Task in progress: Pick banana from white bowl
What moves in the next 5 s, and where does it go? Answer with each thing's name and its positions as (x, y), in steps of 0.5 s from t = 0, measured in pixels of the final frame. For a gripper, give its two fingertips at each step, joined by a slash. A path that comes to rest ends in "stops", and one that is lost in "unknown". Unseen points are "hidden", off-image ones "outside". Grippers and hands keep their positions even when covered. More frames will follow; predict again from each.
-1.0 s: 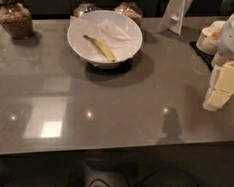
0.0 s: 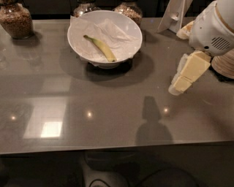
robot gripper with beige fingers: (178, 90)/(174, 93) (158, 83)/(154, 85) (138, 75)/(135, 77) (126, 66)/(123, 66) (114, 57)/(111, 54) (104, 53)/(103, 47) (101, 56)/(102, 48) (99, 57)/(102, 48) (98, 58)/(103, 49) (100, 57)/(103, 50) (102, 57)/(104, 51)

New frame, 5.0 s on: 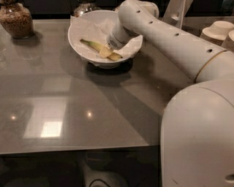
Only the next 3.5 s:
yellow banana: (102, 50) (103, 49) (102, 45) (103, 43) (106, 43) (108, 42) (112, 38) (118, 36)
robot gripper with beige fingers: (102, 57)/(104, 51) (101, 54)/(103, 49) (99, 49)/(101, 45) (97, 46)/(100, 42) (98, 45)/(101, 41) (101, 44)/(103, 40) (104, 42)/(105, 38) (110, 39)/(111, 35)

